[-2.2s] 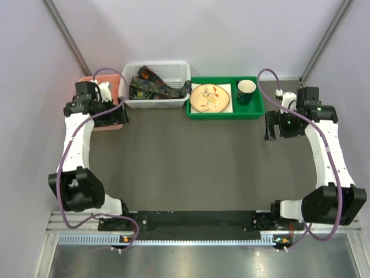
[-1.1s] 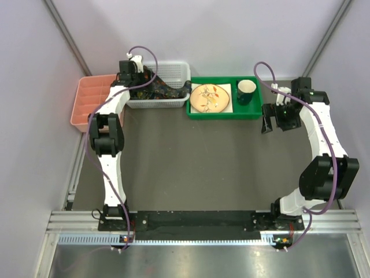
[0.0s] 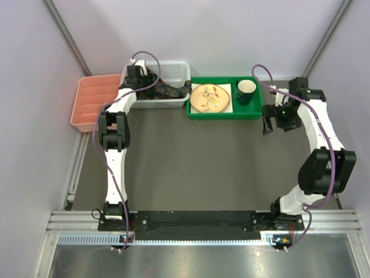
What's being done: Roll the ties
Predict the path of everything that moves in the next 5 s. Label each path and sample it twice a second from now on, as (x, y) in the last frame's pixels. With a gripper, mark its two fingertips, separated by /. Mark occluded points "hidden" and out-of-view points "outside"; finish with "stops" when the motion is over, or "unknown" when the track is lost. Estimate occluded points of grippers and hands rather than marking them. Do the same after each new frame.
dark floral tie: (167, 90) (167, 90) (167, 90) (167, 90) (167, 90) (167, 90) (167, 90) (167, 85) (170, 75) (177, 78) (180, 111)
robot's left gripper: (143, 89)/(155, 88) (147, 85)/(153, 84) (140, 86)/(150, 91) (145, 83)/(152, 91) (150, 87)/(154, 93) (151, 80)/(155, 86) (154, 80)/(157, 83) (155, 80)/(155, 80) (154, 44)/(154, 44) (168, 53)/(168, 53) (181, 80)/(181, 80)
robot's right gripper: (264, 134)/(284, 131) (265, 134)/(284, 131) (265, 134)/(284, 131) (265, 134)/(284, 131) (266, 134)/(285, 131) (266, 134)/(285, 131) (266, 134)/(285, 131) (266, 132)/(285, 129) (261, 121)/(280, 118) (258, 116)/(275, 113) (256, 115)/(273, 112)

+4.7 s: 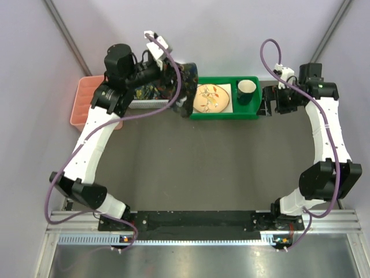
dark floral tie: (180, 88) (179, 132) (174, 154) (204, 164) (217, 166) (217, 166) (228, 171) (231, 173) (231, 173) (231, 170) (232, 166)
robot's left gripper: (183, 66)/(183, 66) (176, 98)/(176, 98) (164, 139)/(164, 139) (223, 145)/(227, 164) (168, 137)/(176, 153) (163, 141)/(171, 156) (165, 149)/(170, 164) (170, 152)/(176, 165) (165, 148)/(175, 156) (164, 150)/(172, 158) (166, 151)/(172, 164)
robot's right gripper: (257, 114)/(274, 111) (255, 117)/(271, 114) (253, 126)/(268, 123) (261, 128)/(277, 127) (240, 137)/(253, 130) (224, 143)/(235, 139) (244, 150)/(244, 150) (251, 162)/(260, 151) (239, 197)/(236, 180) (230, 176)/(230, 176) (239, 159)/(239, 159)

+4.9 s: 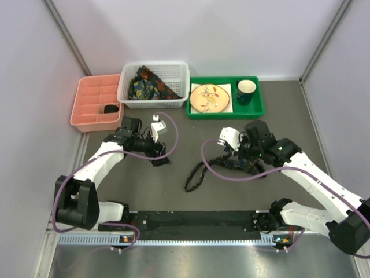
dark floral tie: (231, 165) (235, 170) (240, 175) (248, 176) (249, 176) (250, 174) (246, 171) (237, 163) (230, 164) (232, 171) (234, 173)
robot's left gripper: (164, 150)/(171, 162) (166, 153)/(171, 166) (171, 159)/(173, 176) (184, 161)/(186, 173) (189, 164)/(192, 177) (186, 168)/(188, 184) (184, 179)/(186, 187) (170, 146)/(170, 146) (155, 160)/(155, 160) (156, 172)/(156, 178) (156, 161)/(159, 178)
robot's right gripper: (241, 151)/(241, 151) (235, 174)/(235, 172) (250, 158)/(250, 158) (280, 163)/(280, 163) (282, 162)/(282, 162) (278, 159)/(281, 159) (275, 160)/(275, 160) (266, 135)/(266, 135) (273, 155)/(273, 155) (280, 168)/(285, 168) (280, 133)/(287, 133)

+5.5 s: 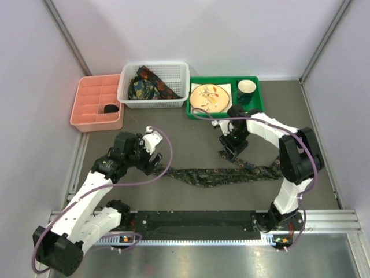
dark floral tie: (234, 173) (234, 172) (234, 172) (235, 172) (235, 173) (235, 174) (234, 175) (234, 174) (235, 174) (237, 161) (238, 157)
robot's left gripper: (145, 151)/(157, 164) (144, 151)/(156, 163) (147, 153)/(156, 166) (158, 158)/(160, 173) (168, 166)/(167, 173) (168, 163)/(168, 163) (153, 164)/(153, 180) (153, 167)/(150, 186) (153, 174)/(151, 183) (154, 169)/(154, 169) (154, 161)/(154, 161)
robot's right gripper: (231, 159)/(235, 156) (224, 157)/(224, 157) (255, 151)/(255, 151) (280, 174)/(286, 171) (282, 166)/(287, 165) (282, 169)/(283, 169) (287, 171)/(288, 171) (281, 159)/(296, 157) (285, 167)/(285, 167) (288, 149)/(288, 149) (293, 161)/(293, 161)

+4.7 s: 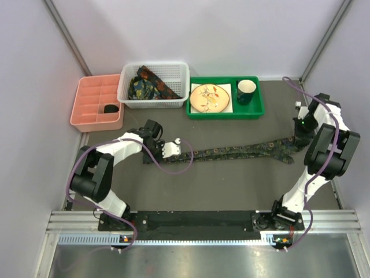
dark floral tie: (238, 152) (237, 162) (237, 158) stops
robot's left gripper: (154, 161)/(154, 161) (154, 161)/(154, 161) (155, 148)/(157, 165) (157, 134)/(164, 152) (153, 129)/(165, 144) (153, 129)/(166, 143) (154, 130)/(166, 143) (149, 126)/(164, 137) (149, 117)/(164, 128) (153, 114)/(165, 129) (157, 138)/(159, 153)
robot's right gripper: (294, 146)/(294, 146) (297, 164)/(297, 164) (293, 155)/(303, 155) (287, 172)/(291, 172) (295, 150)/(295, 150) (283, 169)/(290, 166) (290, 161)/(290, 161) (293, 153)/(293, 153) (284, 119)/(301, 110) (251, 99)/(268, 88) (207, 130)/(214, 127)

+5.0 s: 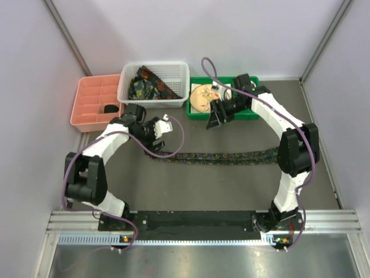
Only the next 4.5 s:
robot's left gripper: (156, 136)/(160, 152) (152, 158)/(152, 161) (150, 155)/(150, 164) (151, 154)/(151, 164) (151, 154)/(151, 164) (151, 150)/(152, 160) (151, 149)/(152, 161) (144, 151)/(145, 164) (151, 153)/(151, 167) (167, 155)/(165, 166)
robot's right gripper: (207, 128)/(214, 125) (220, 145)/(226, 143) (272, 138)/(278, 139) (286, 135)/(294, 136) (288, 141)/(294, 141) (289, 146)/(290, 146) (293, 150)/(295, 150) (271, 123)/(277, 123) (211, 140)/(217, 139) (221, 158)/(231, 150)

